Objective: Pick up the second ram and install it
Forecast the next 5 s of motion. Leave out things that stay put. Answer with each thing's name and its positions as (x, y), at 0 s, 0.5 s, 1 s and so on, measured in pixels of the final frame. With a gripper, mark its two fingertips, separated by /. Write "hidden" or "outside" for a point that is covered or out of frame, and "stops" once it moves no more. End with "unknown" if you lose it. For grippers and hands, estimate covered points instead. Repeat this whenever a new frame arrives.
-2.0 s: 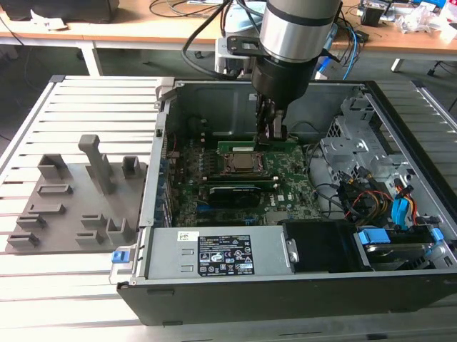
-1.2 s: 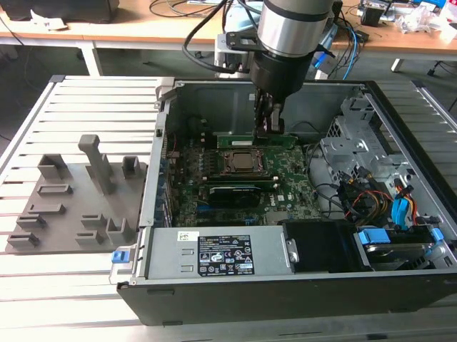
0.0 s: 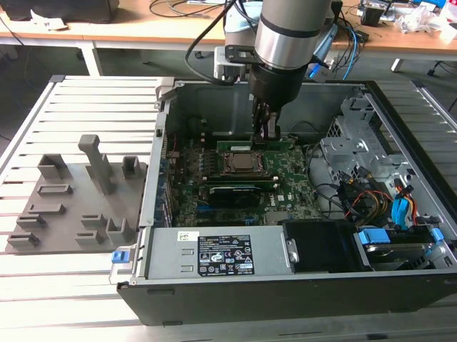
green RAM stick: (254, 147) (253, 149) (252, 151) (252, 153) (251, 158) (250, 161) (248, 164) (248, 165) (247, 167) (245, 170) (243, 172)
gripper: (254, 152)/(254, 154) (254, 154)/(254, 156) (254, 157)/(254, 158) (253, 159)/(253, 160) (253, 162)/(253, 164) (251, 165)/(252, 166) (250, 167)/(250, 168) (250, 168)/(250, 170) (249, 171)/(249, 173) (248, 174)/(248, 176) (243, 178)/(243, 179)

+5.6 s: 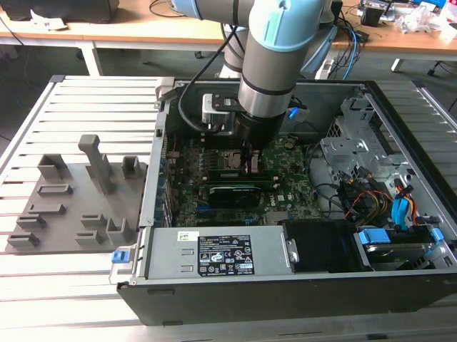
gripper: (243, 178)/(243, 180) (241, 179)/(242, 180) (243, 180)/(243, 181) (243, 180)/(243, 181) (243, 180)/(243, 181) (243, 180)/(243, 182) (243, 181)/(243, 183) (243, 178)/(243, 183) (244, 171)/(244, 176) (245, 166)/(245, 166) (245, 166)/(245, 166)

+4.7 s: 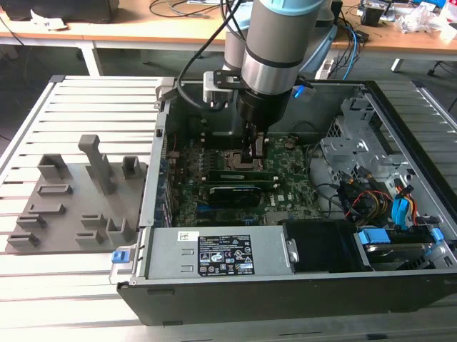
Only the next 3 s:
gripper: (245, 166)/(245, 166) (245, 166)/(245, 166) (245, 166)/(245, 166) (246, 166)/(246, 166) (253, 168)/(253, 168) (265, 172)/(265, 172) (270, 176)/(270, 176)

